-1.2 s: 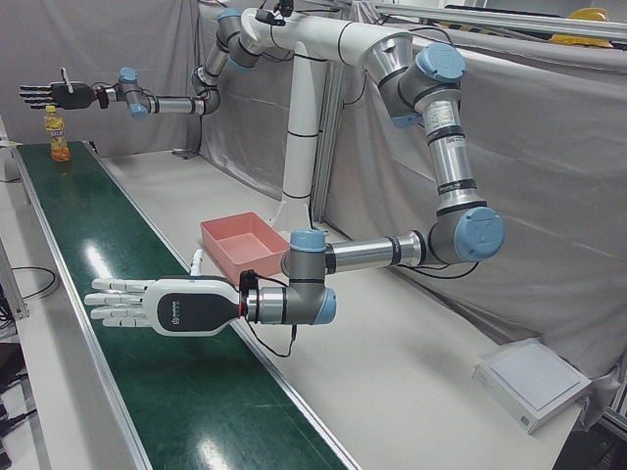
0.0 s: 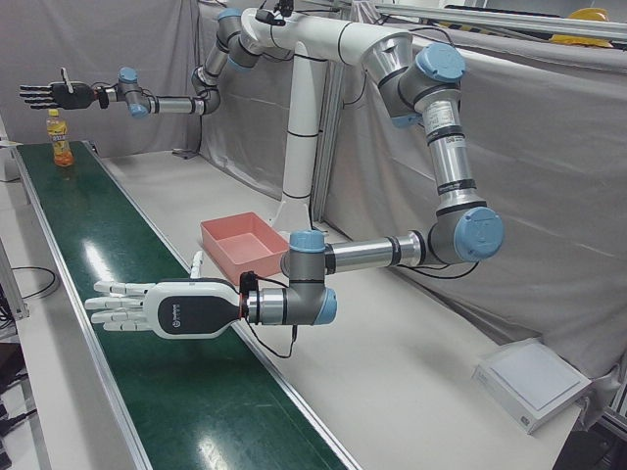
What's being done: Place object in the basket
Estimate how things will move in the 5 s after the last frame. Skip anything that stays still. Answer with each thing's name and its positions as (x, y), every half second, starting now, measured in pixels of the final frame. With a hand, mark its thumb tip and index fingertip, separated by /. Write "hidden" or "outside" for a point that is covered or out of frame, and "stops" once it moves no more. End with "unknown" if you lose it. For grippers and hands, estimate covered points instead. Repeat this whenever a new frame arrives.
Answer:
yellow-capped drink bottle: (59, 139) (60, 141) (61, 142) (62, 144) (63, 146) (64, 147) (66, 149) (67, 151) (68, 153) stops
right robot hand: (199, 254)/(95, 287) (199, 252)/(95, 284) (198, 250)/(95, 281) (198, 248)/(95, 278) stops

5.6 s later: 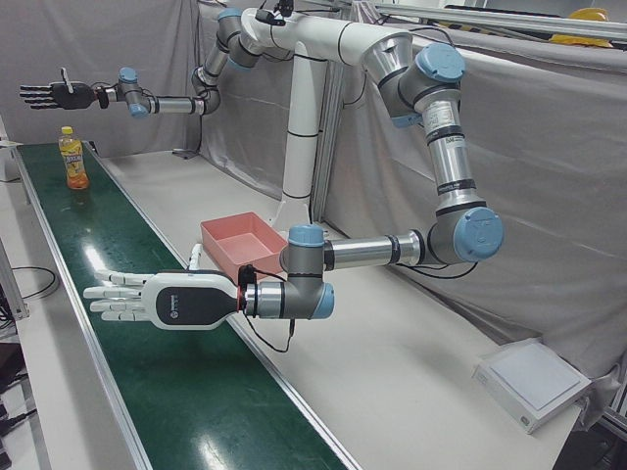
yellow-capped drink bottle: (72, 160) (74, 162) (76, 164) (78, 166) (79, 168) (80, 170) (82, 173) (83, 176) (85, 178) (87, 181) (89, 183)

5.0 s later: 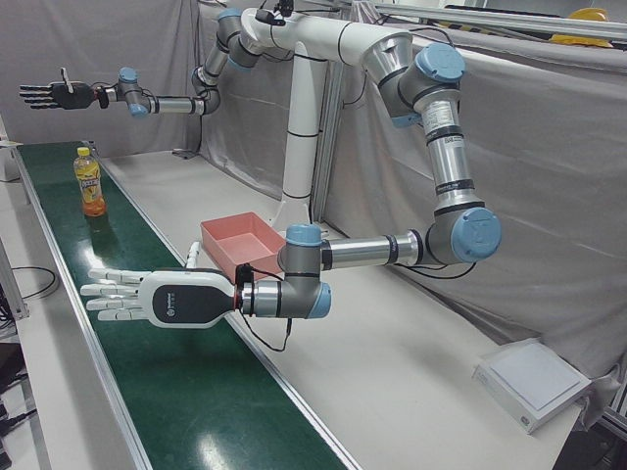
yellow-capped drink bottle: (89, 183) (91, 186) (93, 189) (95, 192) (97, 195) (99, 198) (101, 201) (103, 204) (105, 207) (107, 210) (109, 213)
right robot hand: (196, 244)/(89, 273) (195, 244)/(90, 273) (195, 244)/(90, 273) (195, 246)/(92, 277) (195, 249)/(93, 280) (195, 250)/(94, 283) (196, 250)/(94, 282) (195, 247)/(92, 277) (192, 245)/(90, 275) (186, 242)/(85, 270) (171, 230)/(72, 255)

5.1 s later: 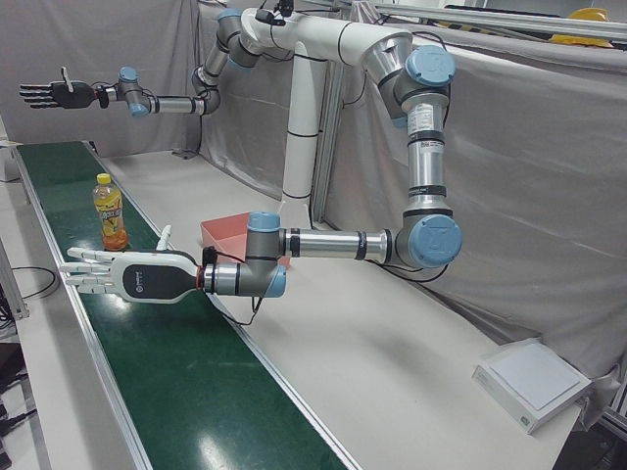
yellow-capped drink bottle: (110, 214) (112, 218) (114, 221) (117, 225) (121, 229) (123, 227) (125, 225) (137, 211) (163, 197) (199, 184) (211, 186)
right robot hand: (168, 227)/(69, 252) (164, 222)/(68, 244) (161, 216)/(68, 236) (158, 211)/(67, 228) (154, 206)/(66, 218) (148, 204)/(87, 212) (142, 202)/(107, 206) (152, 189)/(124, 192) (177, 176)/(151, 178) (212, 165)/(190, 167) (224, 167)/(203, 169)

